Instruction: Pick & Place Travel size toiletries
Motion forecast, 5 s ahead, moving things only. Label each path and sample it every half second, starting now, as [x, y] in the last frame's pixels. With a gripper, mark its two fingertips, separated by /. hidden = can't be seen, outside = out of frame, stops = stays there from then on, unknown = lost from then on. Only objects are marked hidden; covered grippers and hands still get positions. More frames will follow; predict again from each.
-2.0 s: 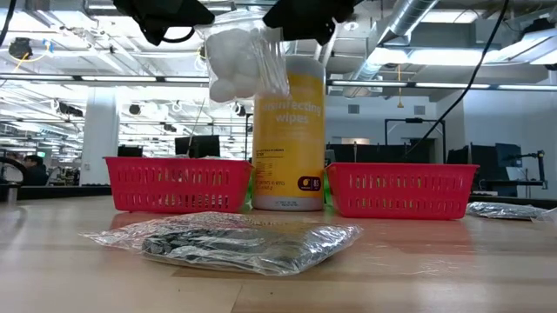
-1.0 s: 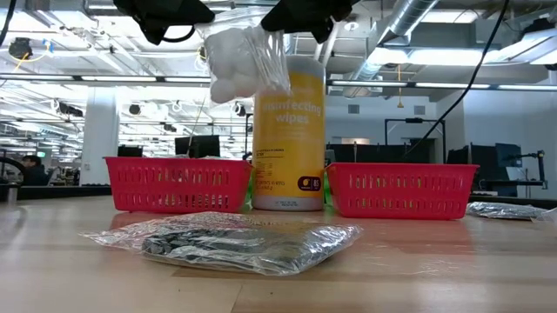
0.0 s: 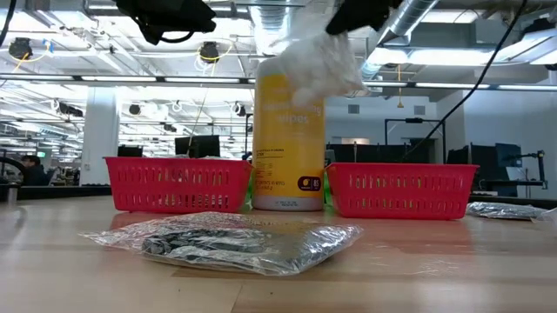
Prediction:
clear bag of cotton balls: [319, 57] [361, 81] [380, 117] [389, 145] [387, 157] [388, 165] [397, 171] stops
robot's left gripper: [215, 28]/[215, 20] [216, 27]/[216, 19] [217, 24]/[217, 16] [218, 22]/[218, 14] [218, 21]/[218, 13] [218, 21]/[218, 12] [218, 20]/[219, 12] [219, 20]/[219, 11] stops
robot's right gripper: [330, 36]/[330, 36] [374, 60]/[374, 60] [386, 94]/[386, 94] [399, 119]/[399, 119] [394, 131]/[394, 131] [393, 147]/[397, 146] [389, 145]/[402, 144] [393, 135]/[406, 131] [418, 133]/[424, 133] [483, 130]/[481, 135] outside

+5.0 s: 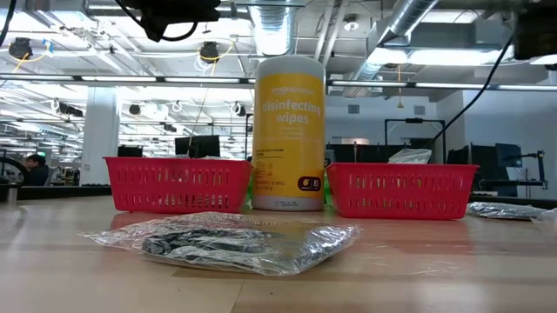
clear zip bag of cotton balls: [552, 219] [552, 219] [552, 219] hidden hidden hidden [531, 153] [484, 97] [432, 104] [400, 119] [385, 131]
robot's right gripper: outside outside outside outside outside outside [531, 97]/[531, 97] [462, 54]/[462, 54] [416, 75]/[416, 75] [385, 89]/[385, 89] [374, 110]/[374, 110]

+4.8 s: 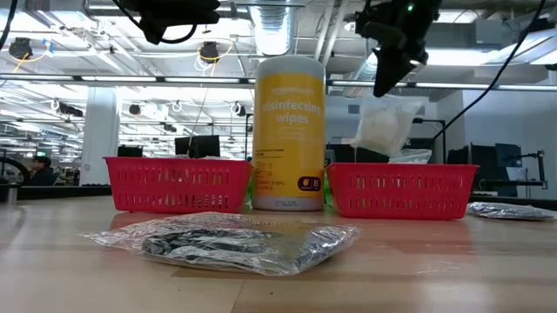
clear zip bag of cotton balls: [386, 125] [382, 140] [386, 158] [388, 163] [389, 170] stops
robot's right gripper: [376, 98]/[376, 98] [374, 117]/[374, 117] [379, 134]/[379, 134] [382, 144]/[383, 144] [381, 144]/[385, 144] [401, 147]/[406, 146] [440, 136]/[445, 137] [489, 154]/[494, 153] [512, 180]/[517, 176] [500, 197]/[504, 194] [486, 198]/[491, 196]

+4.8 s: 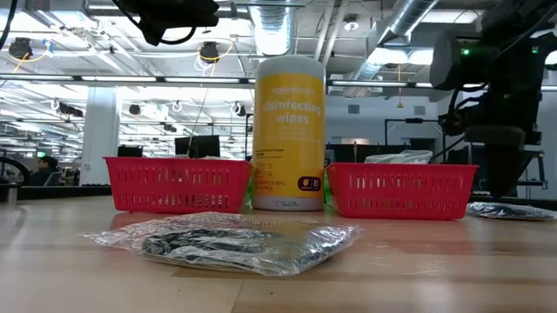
round black item in clear wrap: [509, 211] [509, 210] [509, 209] [507, 202] [499, 180] [473, 140] [446, 101] [408, 73] [368, 48] [337, 42] [326, 41]
robot's left gripper: [218, 22]/[218, 13] [218, 22]/[218, 13] [218, 22]/[218, 13] [218, 22]/[218, 13] [218, 22]/[218, 13] [218, 22]/[218, 13] [220, 16]/[221, 6] [248, 10]/outside [288, 22]/[290, 7] [294, 25]/outside [292, 28]/[297, 2]
robot's right gripper: [495, 197]/[500, 195] [487, 201]/[491, 199] [494, 213]/[498, 212] [488, 204]/[488, 204] [473, 169]/[473, 169] [447, 115]/[447, 115] [434, 77]/[434, 77] [399, 28]/[399, 28] [365, 19]/[365, 19] [340, 11]/[340, 11] [308, 2]/[308, 2]

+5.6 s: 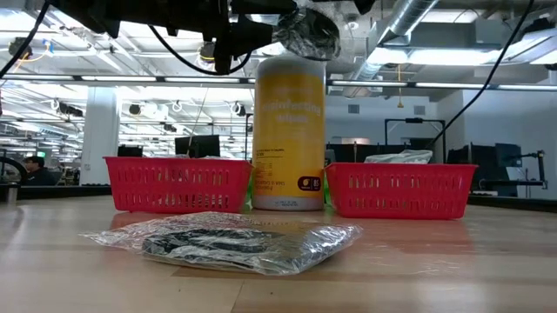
round black item in clear wrap: [310, 33] [304, 34] [304, 36] [299, 38] [272, 43] [230, 63] [217, 93] [210, 131] [203, 152] [209, 153] [210, 158]
robot's left gripper: [291, 33]/[296, 10] [292, 28]/[295, 16] [293, 24]/[293, 22] [292, 27]/[293, 25] [272, 36]/[273, 34] [223, 50]/[223, 49] [214, 77]/[215, 77] [207, 123]/[208, 122] [203, 142]/[204, 142] [209, 141]/[210, 141] [213, 147]/[215, 145]
robot's right gripper: outside [303, 1]/[303, 1] [304, 2]/[304, 2] [305, 6]/[305, 6] [305, 1]/[305, 10] [308, 5]/[308, 16] stops

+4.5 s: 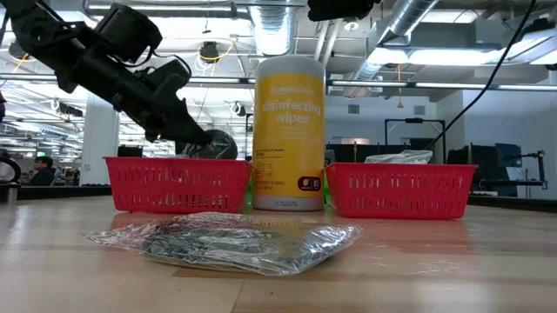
round black item in clear wrap: [209, 153] [210, 158] [210, 164] [207, 170] stops
flat black item in clear bag: [231, 243] [231, 243] [231, 243] [231, 243] [231, 243] [231, 243] [231, 243] [231, 243] [231, 243] [232, 244] [184, 248]
robot's left gripper: [209, 141]/[210, 141] [213, 147]/[215, 145] [209, 148]/[216, 144] [209, 141]/[218, 134] [213, 110]/[216, 97] [205, 98]/[200, 79] [202, 83]/[195, 60] [197, 72]/[187, 44] stops
robot's right gripper: [309, 9]/[309, 19] [310, 10]/[309, 19] [310, 10]/[310, 19] [314, 14]/[313, 23] [328, 17]/[320, 34] [337, 79]/[326, 94] [356, 134]/[340, 146] [345, 154]/[336, 169] [346, 206]/[341, 214] [341, 230]/[339, 234] [324, 247]/[325, 249]

